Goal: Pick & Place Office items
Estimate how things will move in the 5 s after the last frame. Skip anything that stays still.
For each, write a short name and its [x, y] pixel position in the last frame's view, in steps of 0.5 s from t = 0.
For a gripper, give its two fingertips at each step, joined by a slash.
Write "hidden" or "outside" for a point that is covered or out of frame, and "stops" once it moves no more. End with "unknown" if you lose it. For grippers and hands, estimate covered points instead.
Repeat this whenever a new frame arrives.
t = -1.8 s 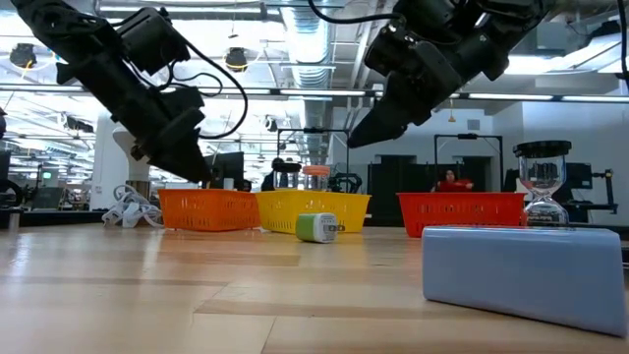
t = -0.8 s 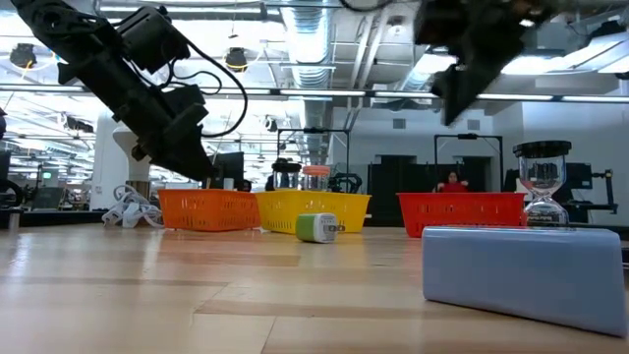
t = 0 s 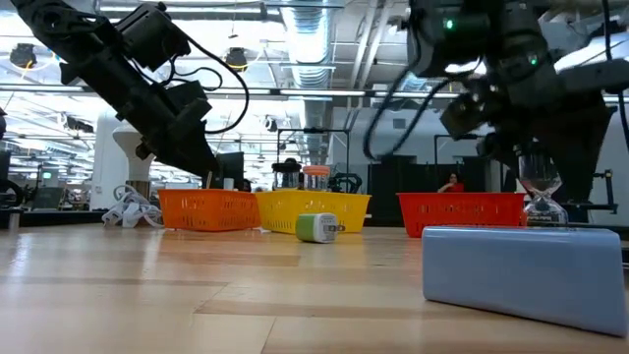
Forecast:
glass hourglass with black caps: [543, 197] [543, 197] [543, 197] [543, 197] [542, 197] [542, 197] [541, 197] [536, 197] [532, 197] stops
robot's left gripper: [208, 175]/[218, 172] [208, 175]/[219, 171] [210, 173]/[220, 170] [211, 172]/[222, 168] [213, 170]/[224, 166] [214, 169]/[225, 165] [216, 167]/[227, 163] [218, 165]/[228, 161] stops
robot's right gripper: [582, 201]/[548, 207] [561, 171]/[532, 184] [558, 171]/[530, 184] [558, 169]/[533, 183] [549, 175]/[532, 183] [548, 177]/[531, 183] [552, 180]/[534, 185] [549, 181]/[536, 184] [542, 181]/[529, 184] [536, 180]/[524, 184] [536, 180]/[524, 184]

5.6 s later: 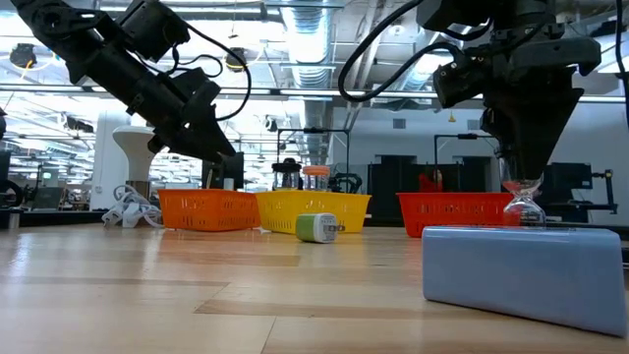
glass hourglass with black caps: [523, 196] [519, 196] [514, 196] [509, 196] [507, 196] [503, 195] [503, 194] [470, 170] [403, 140] [357, 140] [352, 169]
robot's left gripper: [222, 160]/[233, 155] [224, 159]/[234, 153] [225, 157]/[236, 151] [226, 156]/[237, 150] [226, 156]/[237, 149] [228, 154]/[238, 147] [229, 152]/[239, 145] [230, 150]/[241, 143] stops
robot's right gripper: [531, 179]/[518, 184] [521, 180]/[511, 184] [512, 180]/[503, 184] [514, 180]/[504, 184] [513, 179]/[498, 183] [507, 178]/[492, 183] [507, 177]/[490, 182] [477, 151]/[466, 159] [401, 119]/[399, 128] [355, 127]/[357, 132] [350, 160]/[352, 163]

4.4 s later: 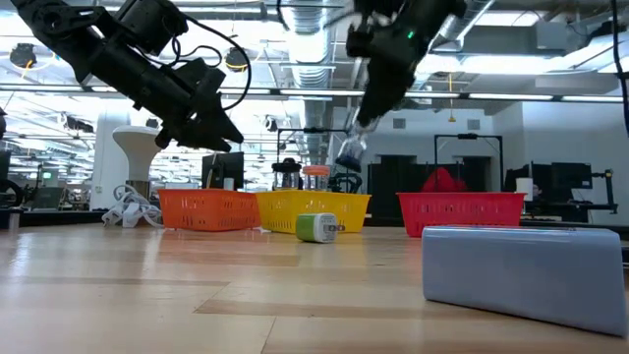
glass hourglass with black caps: [358, 136] [353, 165] [357, 187] [358, 191] stops
robot's left gripper: [231, 149]/[242, 142] [232, 147]/[243, 140] [233, 146]/[244, 138] [234, 144]/[245, 136] [235, 143]/[246, 135] [236, 141]/[247, 133] [238, 139]/[248, 130] stops
robot's right gripper: [359, 121]/[361, 126] [351, 156]/[353, 159] [346, 161]/[349, 165] [382, 125]/[382, 131] [447, 94]/[446, 102] [489, 41]/[475, 58] [583, 34]/[530, 68] outside/[569, 158] outside/[585, 222] outside/[622, 285] outside/[608, 287]

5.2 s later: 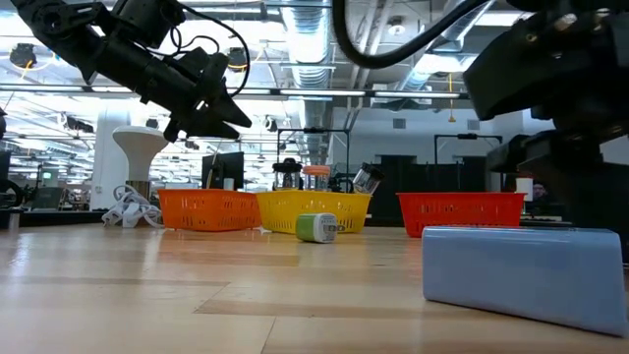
flat black office item: [594, 257] [547, 204] [493, 156] [445, 151] [437, 191] hidden hidden hidden hidden hidden hidden
robot's left gripper: [240, 135]/[250, 126] [240, 134]/[251, 124] [241, 132]/[252, 122] [242, 130]/[252, 121] [244, 126]/[254, 115] [245, 124]/[255, 113] [245, 123]/[256, 112] [250, 106]/[260, 94] [274, 43]/[267, 23] [340, 92]/[332, 80] [337, 194]/[325, 193]
robot's right gripper: outside/[600, 286] [596, 265]/[551, 260] [470, 140]/[459, 144] [427, 147]/[427, 147] [428, 194]/[430, 194] [440, 191]/[440, 193] [446, 133]/[442, 141] [453, 106]/[446, 121] [438, 131]/[429, 140] [422, 160]/[417, 168] [423, 187]/[420, 193]

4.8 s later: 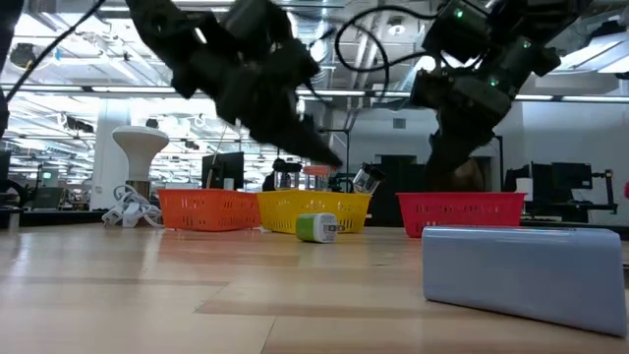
glass hourglass with black caps: [358, 192] [356, 192] [349, 193] [343, 194] stops
green and white charger plug: [318, 227] [318, 227] [314, 195] [309, 163] [265, 155] [193, 163] [184, 191] hidden hidden hidden hidden
robot's left gripper: [341, 163]/[331, 158] [333, 220]/[321, 224] [323, 227]/[313, 229] [327, 195]/[320, 194] [259, 125]/[255, 122] [195, 157]/[197, 159] [188, 182]/[190, 185] [218, 152]/[223, 151] [233, 121]/[237, 115] [235, 116]/[238, 110] [238, 113]/[241, 105]
robot's right gripper: [422, 177]/[419, 185] [423, 190]/[420, 196] [423, 190]/[420, 196] [423, 189]/[420, 195] [423, 190]/[420, 196] [421, 188]/[418, 194] [409, 179]/[408, 187] [396, 167]/[395, 176] [387, 158]/[387, 169] [387, 159]/[387, 169] [380, 150]/[381, 162]

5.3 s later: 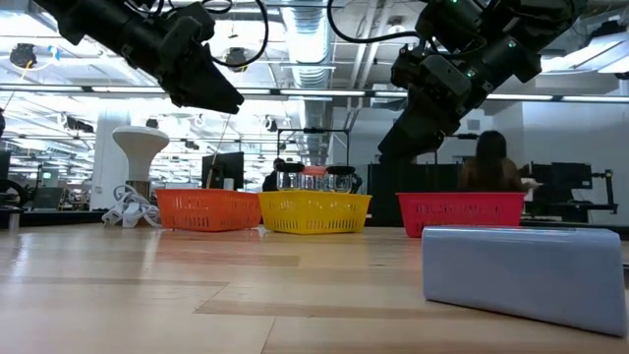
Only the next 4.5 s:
robot's left gripper: [239, 111]/[243, 103] [239, 110]/[243, 103] [240, 109]/[244, 101] [241, 107]/[246, 98] [243, 105]/[247, 96] [243, 104]/[248, 95] [253, 85]/[258, 73] [255, 78]/[261, 63] [262, 74]/[265, 54] [260, 55]/[261, 26]
robot's right gripper: [379, 150]/[380, 162] [379, 150]/[380, 162] [379, 150]/[380, 162] [379, 150]/[380, 161] [376, 146]/[377, 158] [376, 146]/[377, 158] [423, 136]/[408, 162] [431, 25]/[401, 75] [494, 29]/[449, 105] [593, 130]/[545, 168]

